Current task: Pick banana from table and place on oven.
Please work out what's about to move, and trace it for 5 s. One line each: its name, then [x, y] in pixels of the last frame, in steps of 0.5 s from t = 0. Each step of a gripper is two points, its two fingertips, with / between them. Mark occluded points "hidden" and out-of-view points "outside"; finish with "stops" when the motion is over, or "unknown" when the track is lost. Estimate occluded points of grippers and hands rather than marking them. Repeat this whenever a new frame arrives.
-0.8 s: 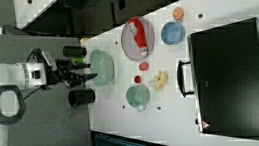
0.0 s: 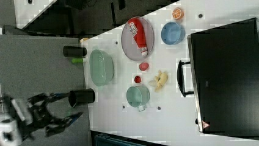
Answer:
yellow plush peeled banana: [160, 81] [160, 81] [160, 81] [160, 81] [160, 81] [151, 84] [140, 86] [124, 83] [130, 82] [182, 84] [214, 85]
black robot gripper: [69, 94]/[83, 113] [109, 86]/[121, 102] [141, 80]/[152, 93] [148, 80]/[158, 90] [156, 80]/[165, 87] [147, 84]/[156, 90] [136, 86]/[145, 92] [119, 85]/[131, 91] [124, 85]/[138, 91] [176, 84]/[191, 94] [191, 82]/[205, 94]

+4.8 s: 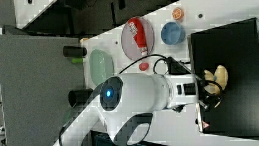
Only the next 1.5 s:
black robot gripper: [208, 84]/[223, 95] [165, 80]/[179, 93] [123, 76]/[136, 90] [85, 73]/[98, 88]

